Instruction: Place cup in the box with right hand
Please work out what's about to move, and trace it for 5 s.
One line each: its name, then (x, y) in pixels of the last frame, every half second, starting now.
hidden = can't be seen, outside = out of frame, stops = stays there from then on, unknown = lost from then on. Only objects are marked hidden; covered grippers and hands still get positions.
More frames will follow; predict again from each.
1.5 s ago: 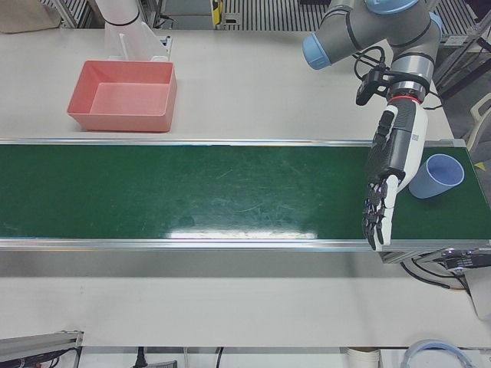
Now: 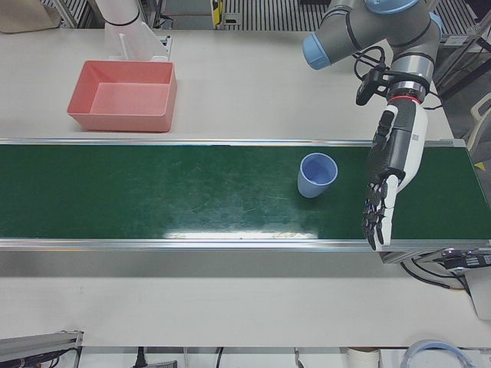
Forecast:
blue plastic cup: (316, 175) (252, 174) (188, 174) (133, 174) (89, 173) hidden hidden hidden hidden hidden hidden

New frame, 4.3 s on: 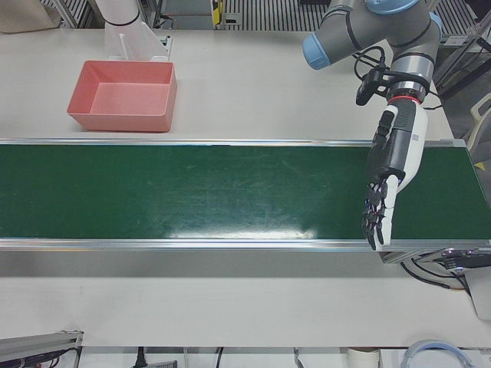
blue plastic cup: hidden hidden hidden hidden hidden hidden hidden (46, 16) (65, 34) (89, 66) (107, 91)

